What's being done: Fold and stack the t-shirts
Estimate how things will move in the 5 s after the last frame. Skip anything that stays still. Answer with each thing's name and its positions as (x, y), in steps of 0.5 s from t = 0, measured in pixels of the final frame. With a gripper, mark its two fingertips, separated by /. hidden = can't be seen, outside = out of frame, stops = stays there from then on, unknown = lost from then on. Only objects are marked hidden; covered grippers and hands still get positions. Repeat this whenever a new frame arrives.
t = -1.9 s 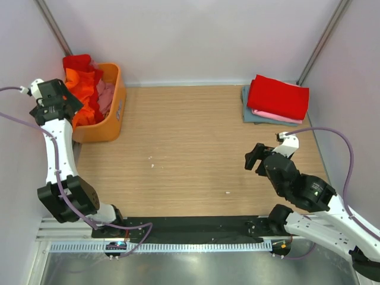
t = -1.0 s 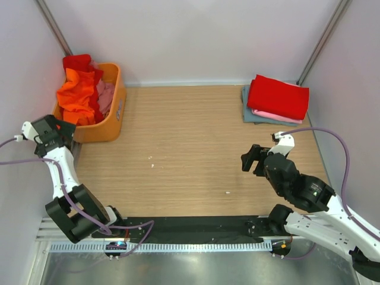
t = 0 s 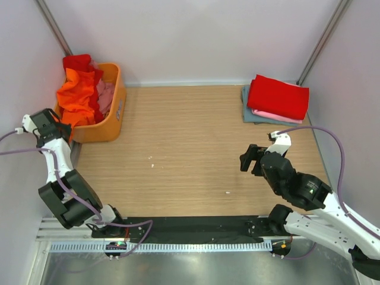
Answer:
orange t-shirt: (77, 100) (80, 102) (120, 89) (140, 147) (132, 143) (132, 143) (131, 141) (207, 147) (239, 145) (239, 133) (226, 164)
robot's left gripper: (67, 131)/(67, 131) (65, 95)/(65, 95) (98, 52)/(98, 52) (140, 133)/(153, 125) (112, 155)/(131, 147) (112, 164)/(129, 156) (112, 164)/(129, 156) (117, 163)/(134, 155) (139, 168)/(156, 163) (153, 163)/(171, 160) (189, 180)/(204, 184)
robot's right gripper: (240, 156)/(260, 158) (240, 156)/(259, 158) (254, 152)/(274, 157) (231, 158)/(250, 159) (162, 187)/(179, 178) (147, 193)/(162, 184) (163, 182)/(163, 182) (250, 129)/(250, 129) (234, 139)/(234, 139) (298, 76)/(298, 76) (256, 152)/(256, 152)

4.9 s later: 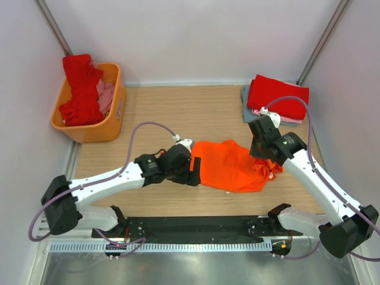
orange t-shirt: (226, 164) (226, 164) (226, 164) (228, 165) (226, 160) (222, 156) (220, 157) (220, 157) (220, 157) (220, 151) (220, 151)
robot's left gripper: (185, 178)/(201, 181) (190, 181)/(210, 185) (189, 178)/(207, 180) (200, 176)/(200, 176) (198, 127)/(198, 127) (169, 137)/(184, 137) (176, 146)/(181, 146) (185, 150)/(198, 151) (190, 149)/(191, 149) (208, 113)/(219, 113) (193, 146)/(205, 149)
robot's right gripper: (256, 151)/(256, 151) (259, 140)/(259, 140) (260, 144)/(260, 144) (262, 148)/(262, 148) (267, 136)/(267, 136) (253, 134)/(253, 134) (254, 138)/(254, 138) stops

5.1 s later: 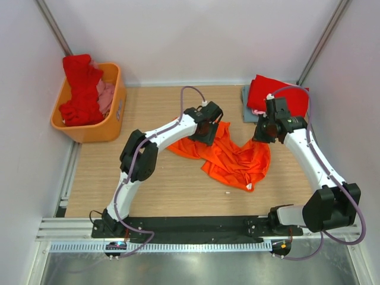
orange t-shirt: (220, 151) (220, 151) (220, 151) (220, 151) (219, 151) (220, 153) (222, 162) (225, 165) (200, 157) stops
robot's left gripper: (198, 142)/(209, 145) (216, 131)/(228, 136) (217, 134)/(225, 138) (218, 135)/(218, 136) (206, 131)/(206, 131) (153, 113)/(153, 113) (99, 128)/(99, 128) (144, 98)/(144, 98) (138, 109)/(158, 106) (136, 142)/(156, 138) (139, 162)/(156, 154)
robot's right gripper: (254, 139)/(254, 139) (254, 140)/(254, 140) (254, 140)/(254, 140) (254, 140)/(254, 140) (254, 138)/(254, 138) (294, 111)/(294, 111) (373, 150)/(373, 150) (274, 70)/(274, 70) (234, 83)/(252, 91) (235, 114)/(252, 123) (224, 112)/(241, 117)

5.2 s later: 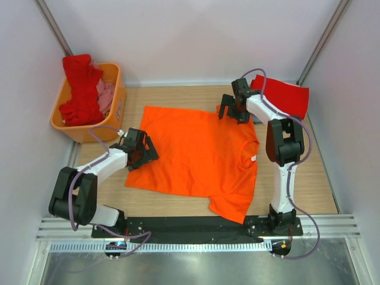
orange t-shirt: (198, 157) (196, 156) (194, 152) (194, 151) (194, 151) (194, 151) (194, 151) (194, 151) (194, 150) (193, 148) (190, 144)
robot's left gripper: (140, 167)/(156, 158) (138, 175)/(153, 165) (134, 170)/(150, 161) (131, 181)/(147, 172) (130, 199)/(143, 187) (133, 194)/(136, 192) (136, 191)/(136, 191) (137, 189)/(137, 189) (139, 180)/(139, 180) stops
robot's right gripper: (220, 118)/(237, 122) (207, 113)/(224, 116) (204, 107)/(220, 110) (214, 103)/(234, 105) (244, 160)/(263, 168) (245, 169)/(263, 179) (245, 193)/(256, 199) (242, 201)/(250, 204) (247, 191)/(247, 191) (253, 177)/(253, 177) (243, 153)/(243, 153)

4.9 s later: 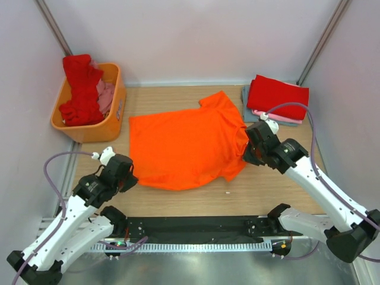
orange t-shirt: (189, 144) (192, 140) (192, 138) (192, 137) stops
robot's left gripper: (136, 179)/(136, 179) (135, 172)/(135, 172) (133, 169)/(133, 169) (131, 163)/(131, 163) (131, 158)/(131, 158) (122, 151)/(138, 144) (131, 162)/(147, 154) (138, 165)/(153, 157) (137, 165)/(152, 157) (138, 168)/(152, 160) (138, 169)/(152, 161)
robot's right gripper: (244, 156)/(244, 156) (241, 139)/(241, 139) (239, 134)/(239, 134) (240, 126)/(240, 126) (237, 126)/(237, 126) (228, 109)/(242, 113) (238, 126)/(256, 132) (239, 134)/(255, 142) (234, 136)/(249, 144) (241, 127)/(256, 134) (233, 135)/(246, 143)

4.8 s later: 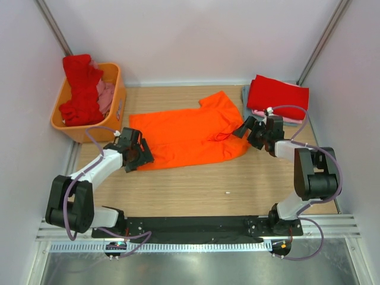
orange t-shirt: (191, 135) (191, 136) (191, 136) (191, 136) (191, 136) (199, 139) (199, 139) (199, 138) (202, 152) (203, 156) (203, 156)
robot's left gripper: (138, 169)/(152, 161) (133, 171)/(148, 164) (133, 172)/(147, 164) (133, 172)/(147, 164) (134, 171)/(145, 166) (138, 170)/(142, 167) (136, 162)/(148, 154) (146, 162)/(157, 154) (140, 184)/(151, 174) (128, 159)/(147, 153) (125, 159)/(145, 155)
robot's right gripper: (234, 133)/(246, 141) (251, 144)/(266, 154) (247, 145)/(259, 153) (243, 150)/(253, 156) (247, 150)/(247, 150) (259, 158)/(269, 165) (257, 140)/(260, 143) (246, 152)/(249, 155) (250, 164)/(259, 173) (235, 154)/(243, 159) (225, 152)/(230, 155)

